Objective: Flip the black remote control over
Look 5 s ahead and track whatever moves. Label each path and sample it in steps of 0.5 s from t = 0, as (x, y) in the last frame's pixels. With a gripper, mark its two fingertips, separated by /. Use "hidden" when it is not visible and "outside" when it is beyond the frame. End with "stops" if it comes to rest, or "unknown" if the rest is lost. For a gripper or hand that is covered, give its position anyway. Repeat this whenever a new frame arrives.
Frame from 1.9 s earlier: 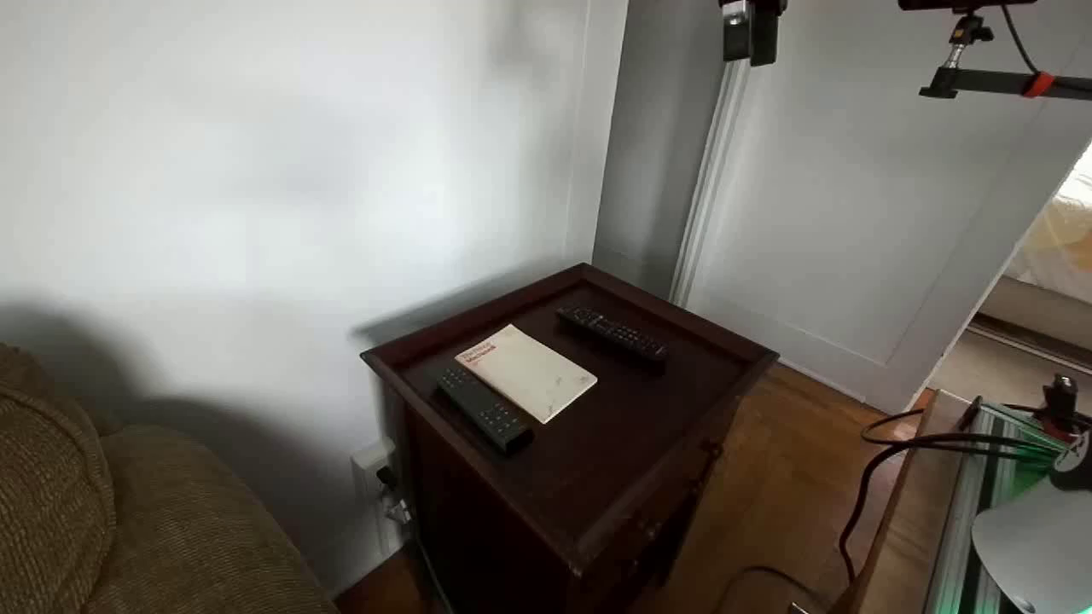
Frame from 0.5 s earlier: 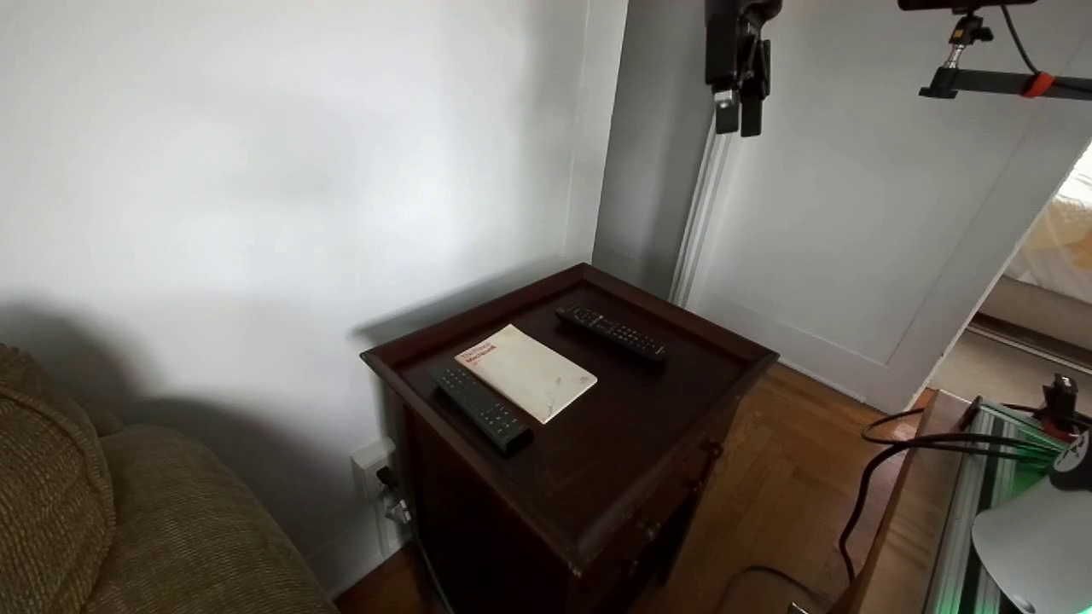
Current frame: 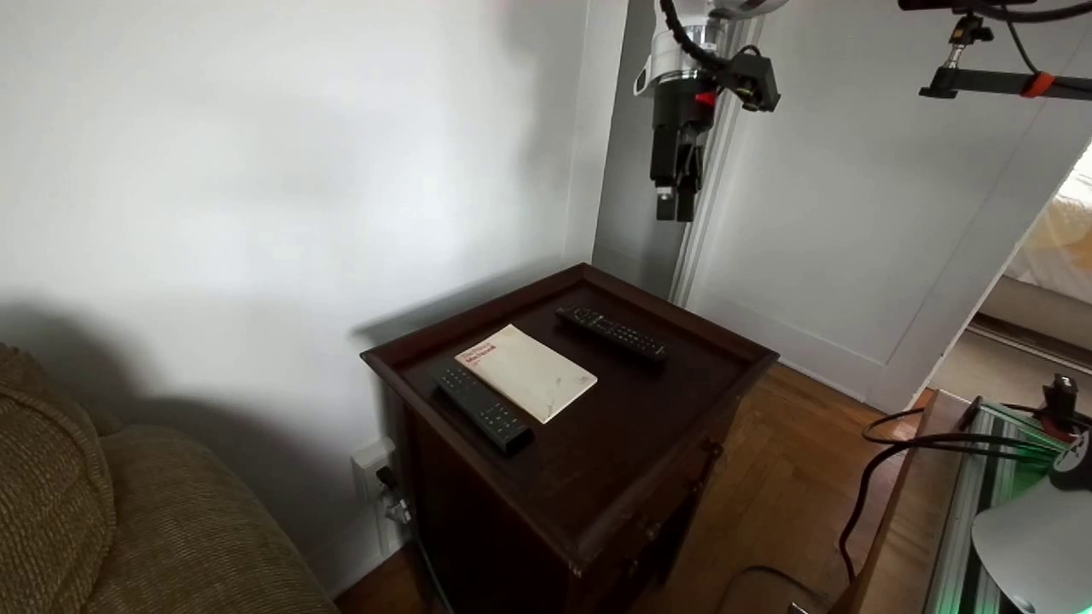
gripper: (685, 221)/(668, 219) (676, 231)/(660, 229) (671, 250)/(655, 251) (644, 290)/(626, 297) (631, 308)/(613, 314) (634, 317)/(615, 322) (624, 326)/(606, 329) (610, 330)/(597, 330) (603, 333)/(597, 332) (600, 332)/(593, 331) (599, 320)/(590, 323)

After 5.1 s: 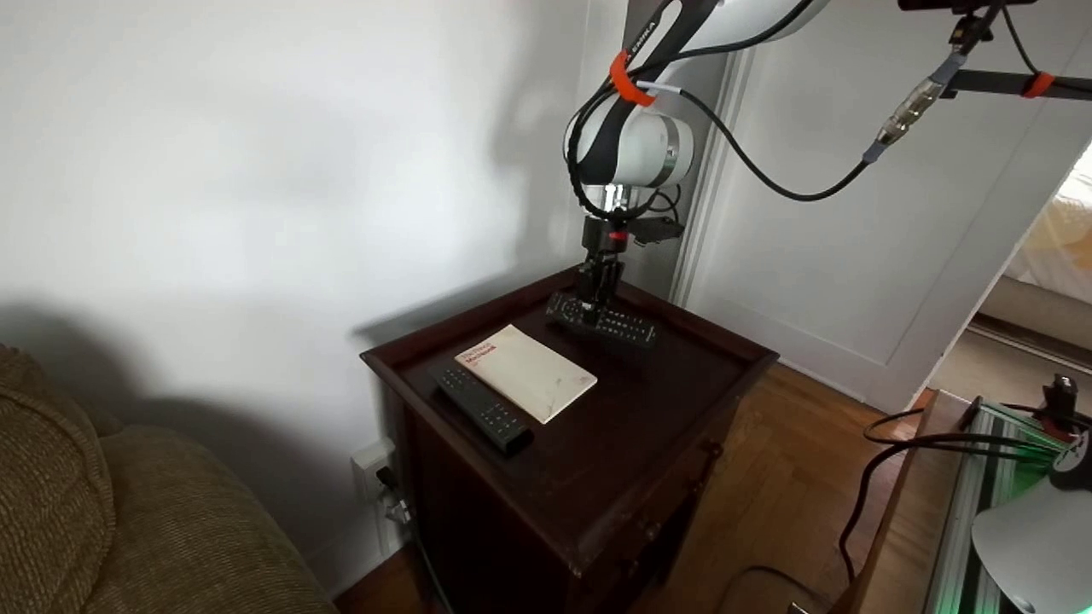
gripper: (599, 318)/(590, 322) (601, 311)/(592, 320) (606, 301)/(597, 314) (602, 308)/(593, 320) (594, 313)/(584, 326) (592, 320)/(579, 337) (590, 323)/(581, 334) (606, 312)/(598, 325) (617, 308)/(611, 323) (609, 298)/(604, 314) (604, 302)/(599, 318)

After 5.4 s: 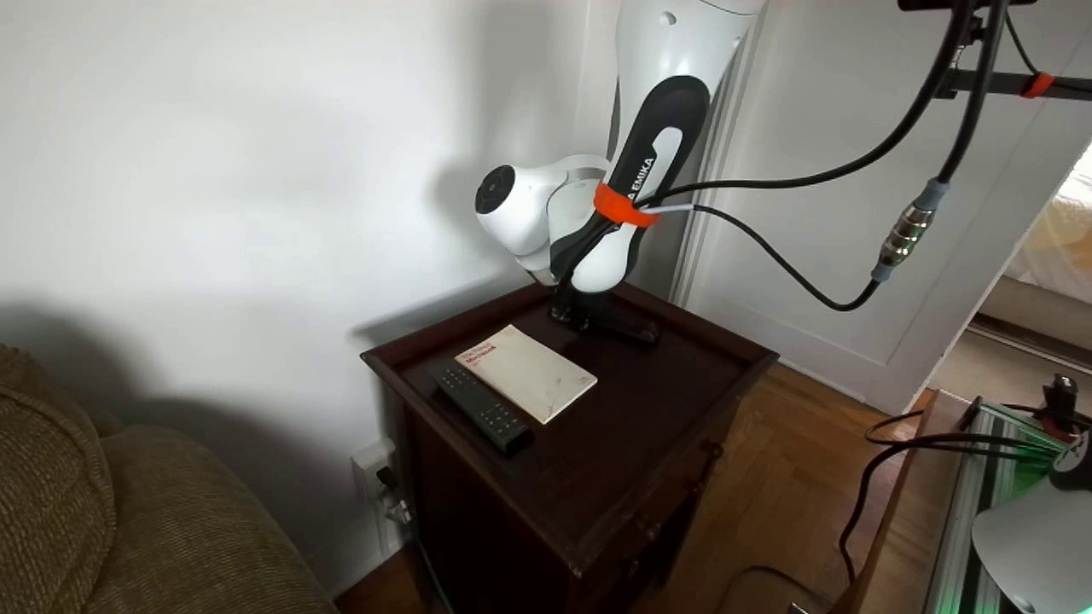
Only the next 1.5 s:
gripper: (603, 294)/(591, 324) (590, 287)/(567, 323) (597, 276)/(574, 304) (616, 260)/(590, 281)

